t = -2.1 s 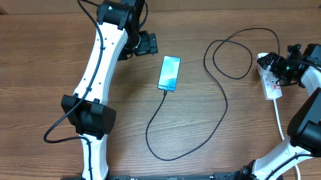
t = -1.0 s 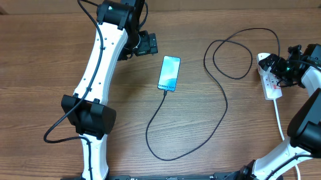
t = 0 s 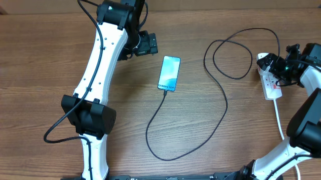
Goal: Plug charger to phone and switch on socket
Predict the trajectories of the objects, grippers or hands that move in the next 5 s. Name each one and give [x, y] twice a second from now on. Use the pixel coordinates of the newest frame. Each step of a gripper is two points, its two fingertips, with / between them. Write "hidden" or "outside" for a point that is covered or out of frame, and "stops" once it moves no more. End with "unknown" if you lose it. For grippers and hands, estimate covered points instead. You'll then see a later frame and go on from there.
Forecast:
robot's right gripper: [258, 62]/[274, 73] [258, 63]/[274, 73] [257, 64]/[273, 75] [259, 63]/[275, 74] [258, 63]/[275, 73] [258, 62]/[274, 73] [257, 63]/[274, 73] [257, 63]/[273, 73] [256, 63]/[273, 73] [258, 64]/[274, 76] [283, 49]/[307, 62]

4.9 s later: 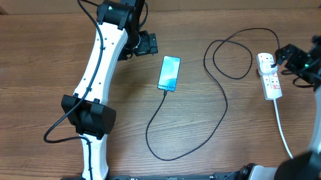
robot's left gripper: [127, 59]/[153, 53] [127, 59]/[153, 53] [127, 59]/[153, 53] [127, 59]/[153, 53] [127, 59]/[153, 53] [127, 58]/[153, 52] [132, 33]/[157, 27] [116, 43]/[143, 36] [105, 67]/[131, 61] [91, 88]/[113, 80] [85, 102]/[105, 94]
robot's right gripper: [279, 51]/[301, 64] [286, 48]/[310, 61] stops

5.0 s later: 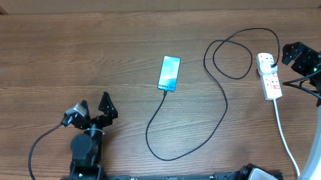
robot's left gripper: [85, 102]/[105, 94] [86, 106]/[108, 99] [89, 108]/[114, 106] [87, 105]/[115, 107] stops
robot's right gripper: [286, 48]/[310, 61] [286, 48]/[310, 61] [286, 48]/[310, 61] [286, 48]/[310, 61] [286, 48]/[310, 61] [286, 48]/[310, 61] [286, 48]/[310, 61] [286, 48]/[310, 61] [285, 48]/[310, 61] [255, 46]/[280, 51] [232, 75]/[257, 73]

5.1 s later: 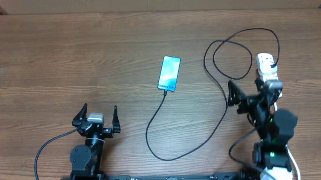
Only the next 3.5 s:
robot's right gripper: [231, 82]/[255, 79] [226, 100]/[250, 97] [227, 103]/[250, 101] [230, 102]/[255, 99] stops

